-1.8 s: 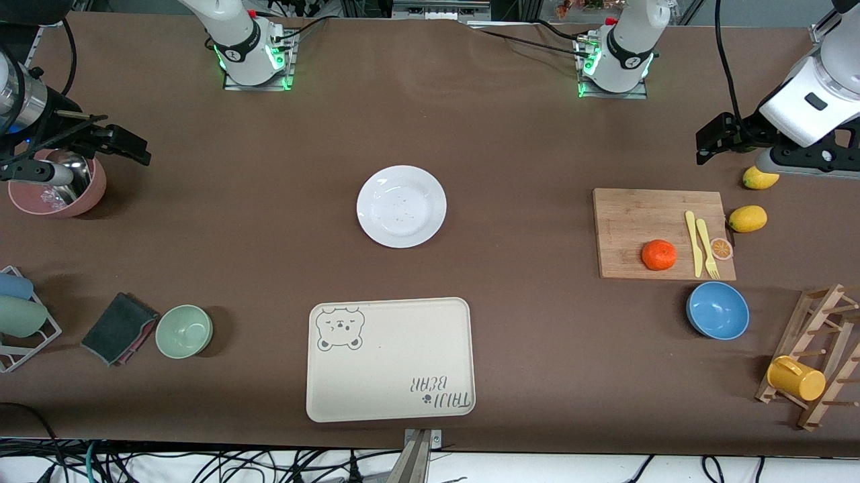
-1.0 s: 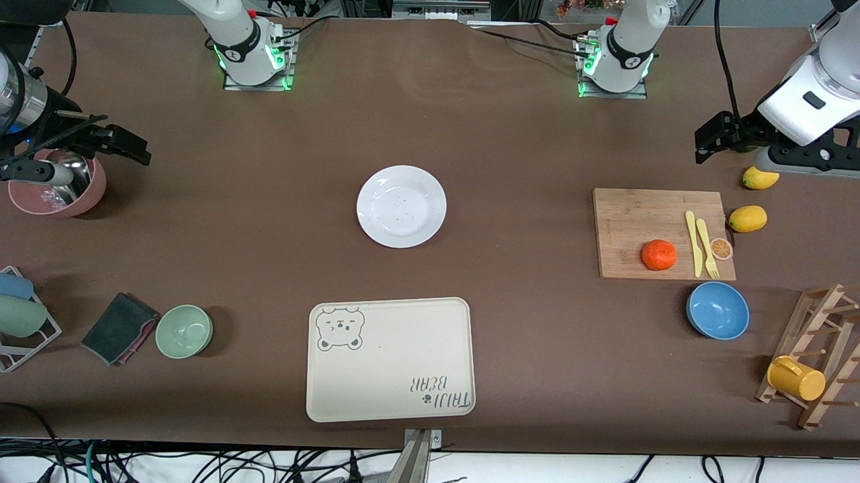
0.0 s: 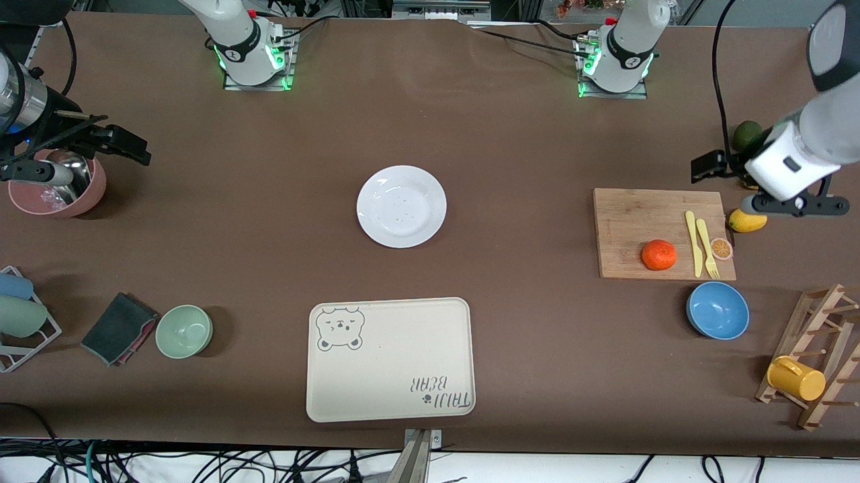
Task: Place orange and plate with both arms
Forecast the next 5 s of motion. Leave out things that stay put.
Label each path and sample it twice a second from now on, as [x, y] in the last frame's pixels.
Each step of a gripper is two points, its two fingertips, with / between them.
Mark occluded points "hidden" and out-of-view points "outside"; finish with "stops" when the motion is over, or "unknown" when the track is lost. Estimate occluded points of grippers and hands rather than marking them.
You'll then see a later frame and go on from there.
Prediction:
orange: [658, 255] [658, 255] [658, 255] [658, 255] [653, 253] [647, 251] [607, 238] [521, 221] [444, 212] [410, 210] [409, 213]
robot's left gripper: [695, 178]/[746, 180] [681, 224]/[725, 224] [663, 246]/[703, 247] [650, 256]/[686, 257] [644, 258]/[678, 258] [639, 257]/[668, 258] [601, 239]/[633, 237] [509, 223]/[539, 212] [423, 221]/[448, 205] [398, 214]/[420, 198] [399, 224]/[426, 204]
robot's right gripper: [96, 154]/[146, 160] [96, 155]/[146, 160] [96, 155]/[146, 160] [96, 155]/[146, 160] [96, 155]/[146, 160] [96, 155]/[146, 160] [96, 155]/[146, 160] [101, 160]/[150, 166] [178, 181]/[215, 178] [237, 191]/[270, 188] [296, 194]/[326, 190]

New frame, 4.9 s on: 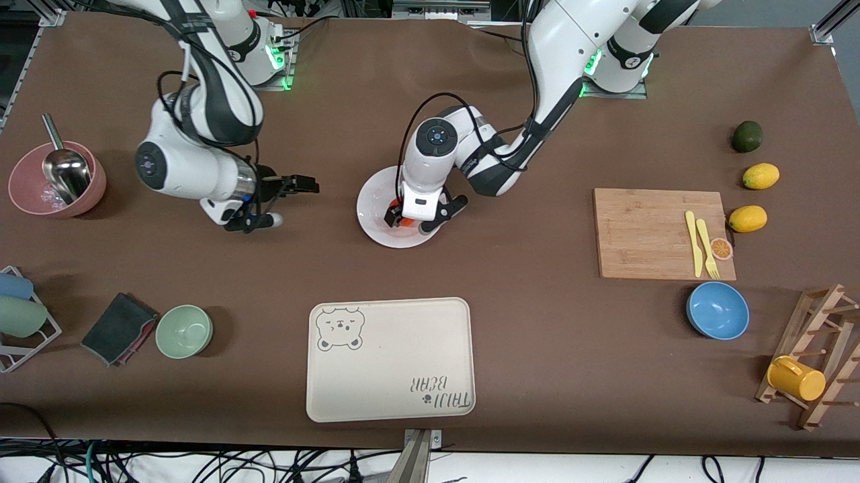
orange: [408, 213] [410, 213] [411, 213] [411, 213] [411, 213] [411, 215] [412, 225] [409, 243] [395, 286] [381, 330] [372, 357]
white plate: [402, 207] [402, 207] [402, 207] [402, 207] [402, 207] [402, 208] [403, 214] [401, 228] [388, 270] [375, 313] [367, 340]
robot's left gripper: [396, 222]/[423, 203] [420, 214]/[452, 195] [463, 219]/[501, 207] [518, 224]/[560, 217] [573, 225]/[619, 225] [661, 215]/[713, 219] [694, 176]/[751, 178] [707, 164]/[760, 164] [713, 163]/[764, 162] [727, 159]/[780, 156] [735, 169]/[789, 165]
robot's right gripper: [286, 193]/[317, 189] [326, 196]/[353, 193] [339, 200]/[360, 197] [344, 206]/[362, 203] [351, 210]/[364, 208] [356, 211]/[365, 209] [364, 211]/[366, 211] [360, 225]/[361, 225] [340, 261]/[341, 261] [330, 305]/[331, 305] [327, 329]/[327, 329]

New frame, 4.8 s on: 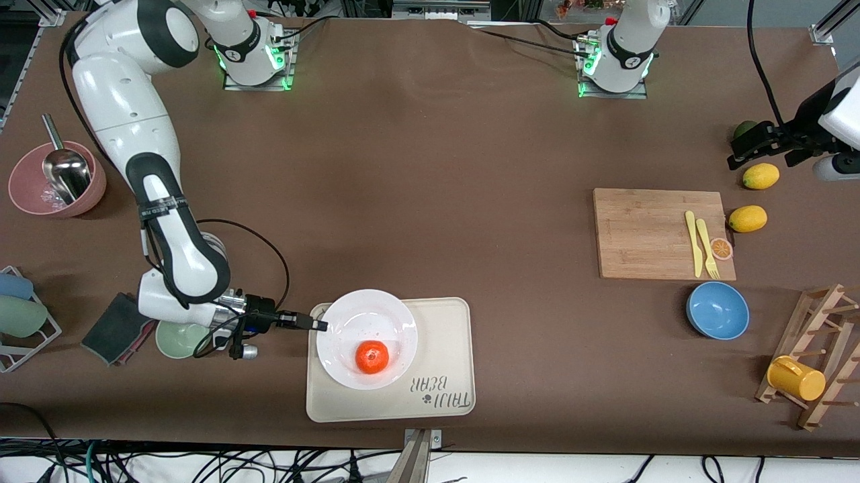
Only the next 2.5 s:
robot's right gripper: [326, 326]/[327, 326] [322, 334]/[327, 334] [287, 336]/[305, 327] [191, 281]/[224, 265] [151, 225]/[195, 215] [152, 169]/[201, 174]

